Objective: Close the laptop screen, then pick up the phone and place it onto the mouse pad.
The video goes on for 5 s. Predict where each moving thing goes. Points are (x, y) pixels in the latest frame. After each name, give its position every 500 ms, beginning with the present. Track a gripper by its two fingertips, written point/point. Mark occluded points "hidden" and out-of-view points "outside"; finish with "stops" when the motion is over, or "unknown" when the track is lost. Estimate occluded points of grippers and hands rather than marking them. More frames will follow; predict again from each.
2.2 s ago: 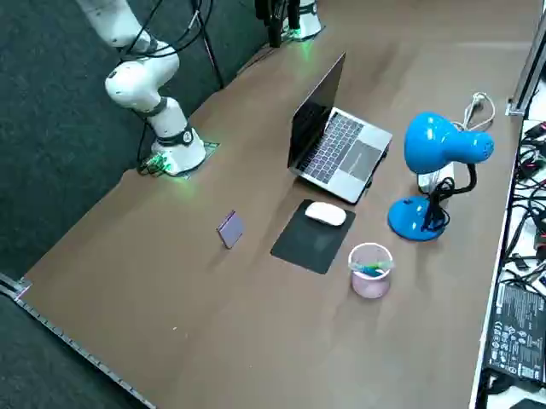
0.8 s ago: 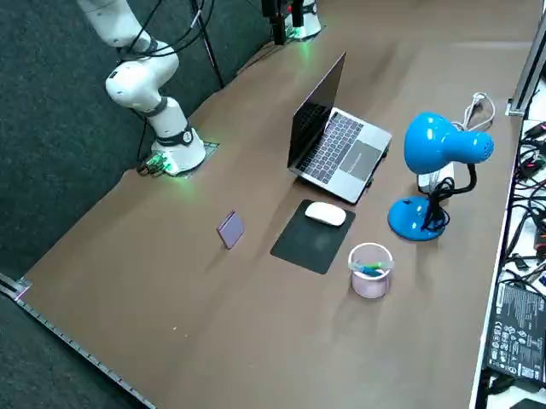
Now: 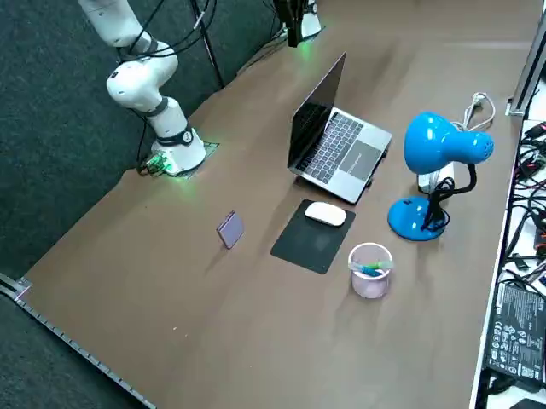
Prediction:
silver laptop: (337, 138) (337, 138) (337, 138) (338, 139) (338, 141) (340, 145) (340, 151) (340, 155) stops
black robot gripper: (293, 46)/(298, 41) (305, 58)/(310, 54) (314, 70)/(319, 66) (317, 80)/(323, 76) (324, 94)/(329, 89) (334, 111)/(339, 106) (340, 129)/(345, 124) (333, 141)/(339, 136) (315, 135)/(321, 130) (295, 141)/(300, 132) (272, 168)/(276, 153)

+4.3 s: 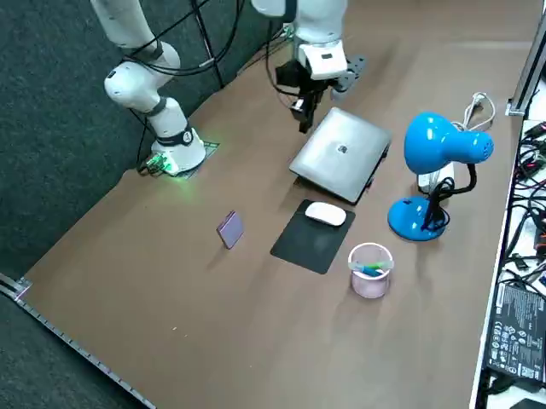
purple folded phone: (230, 229) (230, 229) (230, 229) (230, 229) (230, 229) (230, 229) (229, 229) (229, 230) (248, 226) (277, 221) (306, 215)
black robot gripper: (303, 132)/(309, 125) (280, 159)/(284, 146) (257, 186)/(259, 167) (240, 207)/(241, 185) (235, 216)/(236, 199) (230, 225)/(232, 213) (226, 231)/(229, 223) (227, 231)/(229, 225) (247, 227)/(249, 222) (276, 221)/(278, 216) (306, 214)/(308, 210)

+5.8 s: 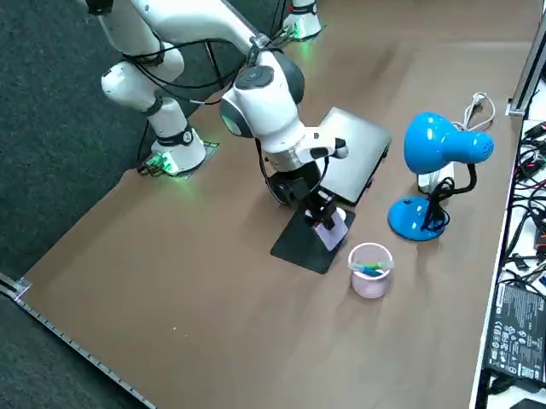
purple folded phone: (330, 229) (331, 237) (331, 244) (328, 244) (326, 245) (322, 246) (316, 246) stops
black robot gripper: (330, 228)/(333, 224) (331, 235)/(333, 231) (331, 241)/(333, 237) (328, 242)/(331, 238) (326, 243)/(329, 237) (324, 243)/(328, 232) (319, 231)/(323, 214) (308, 194)/(310, 177) (301, 150)/(304, 131) (302, 93)/(309, 69) (299, 60)/(310, 36)

